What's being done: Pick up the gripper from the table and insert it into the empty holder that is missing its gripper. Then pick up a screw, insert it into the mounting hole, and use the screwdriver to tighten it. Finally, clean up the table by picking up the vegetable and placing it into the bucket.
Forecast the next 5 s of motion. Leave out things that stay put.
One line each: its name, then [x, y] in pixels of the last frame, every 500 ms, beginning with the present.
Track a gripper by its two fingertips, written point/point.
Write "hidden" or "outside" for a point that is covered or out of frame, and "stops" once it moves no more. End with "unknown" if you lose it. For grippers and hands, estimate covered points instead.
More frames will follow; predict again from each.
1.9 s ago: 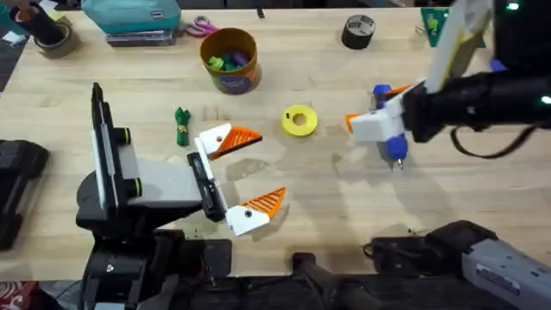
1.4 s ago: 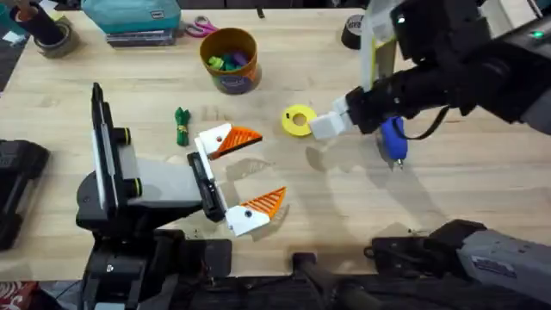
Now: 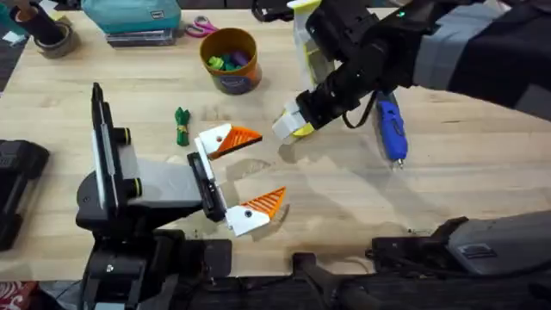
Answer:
robot's right gripper: [282, 133]/[313, 115] [285, 132]/[314, 113] [280, 126]/[308, 108] [282, 130]/[307, 113] [280, 130]/[302, 113] [279, 129]/[298, 114] [281, 125]/[294, 115] [281, 124]/[292, 115] [281, 121]/[289, 115] stops

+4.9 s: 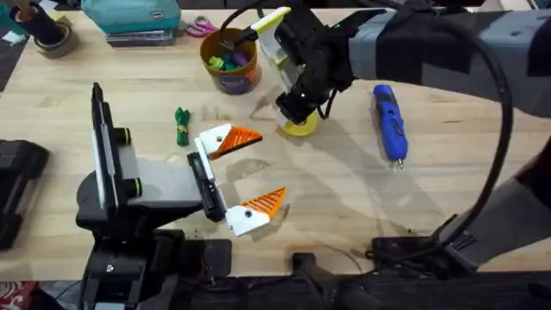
robot's right gripper: [283, 120]/[287, 117] [285, 118]/[285, 118] [287, 103]/[287, 103] [301, 52]/[301, 52] [327, 43]/[327, 43] [311, 54]/[311, 54] [267, 83]/[267, 83] [248, 96]/[248, 96] [228, 107]/[228, 107] [217, 123]/[217, 123] [218, 125]/[218, 125]

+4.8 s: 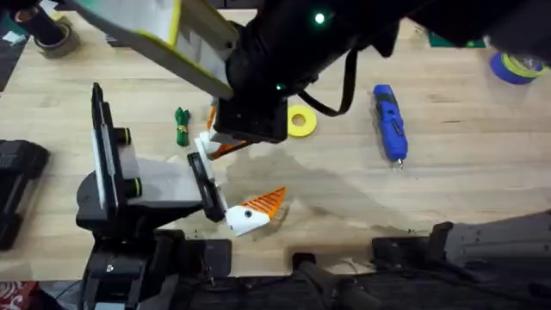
robot's right gripper: [216, 124]/[216, 124] [220, 129]/[220, 129] [220, 130]/[220, 130] [217, 131]/[217, 131] [215, 132]/[215, 132] [215, 135]/[215, 135] [215, 137]/[215, 137] [214, 138]/[214, 138] [214, 139]/[214, 139] [212, 136]/[212, 136] [212, 131]/[212, 131]

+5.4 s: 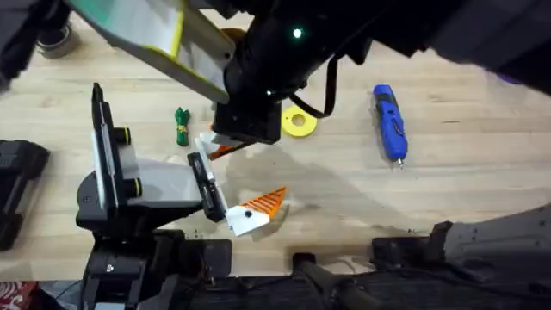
robot's right gripper: [218, 128]/[218, 128] [217, 128]/[217, 128] [215, 132]/[215, 132] [218, 138]/[218, 138] [215, 136]/[215, 136] [216, 138]/[216, 138] [217, 140]/[217, 140] [217, 141]/[217, 141] [214, 157]/[220, 125] [215, 166]/[224, 112] [213, 161]/[224, 101]

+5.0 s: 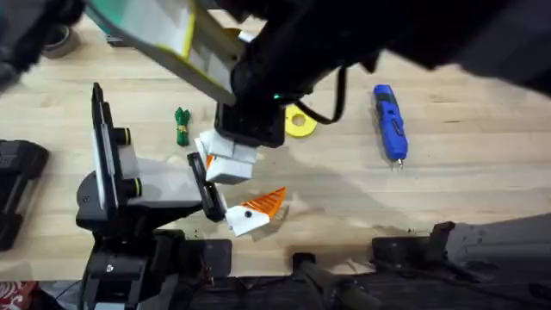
small black screw: hidden [219, 138] [219, 138] [219, 138] [219, 138] [219, 138] [221, 143] [228, 163] stops
robot's left gripper: [263, 141]/[285, 187] [263, 140]/[285, 187] [263, 140]/[285, 187] [263, 141]/[285, 187] [263, 140]/[285, 187] [263, 141]/[285, 187] [266, 146]/[281, 179] [273, 162]/[273, 162] stops
robot's right gripper: [213, 161]/[224, 101] [224, 147]/[238, 85] [230, 150]/[243, 90] [257, 158]/[271, 101] [309, 167]/[312, 112] [312, 165]/[314, 110] [312, 165]/[314, 110] [319, 143]/[332, 95] [383, 84]/[427, 67] [394, 77]/[436, 74] [373, 105]/[408, 101]

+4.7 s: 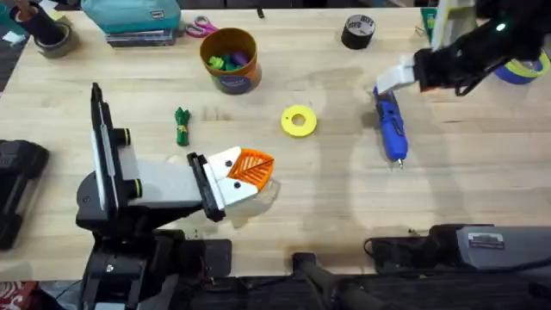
blue electric screwdriver: [391, 124] [391, 124] [391, 124] [391, 124] [395, 100] [401, 59] [407, 19] [348, 13] [288, 7] [228, 2] [220, 26]
robot's right gripper: [381, 92]/[419, 89] [370, 110]/[403, 106] [371, 111]/[403, 109] [367, 114]/[397, 111] [383, 113]/[383, 113] [389, 99]/[389, 99] outside outside outside outside outside

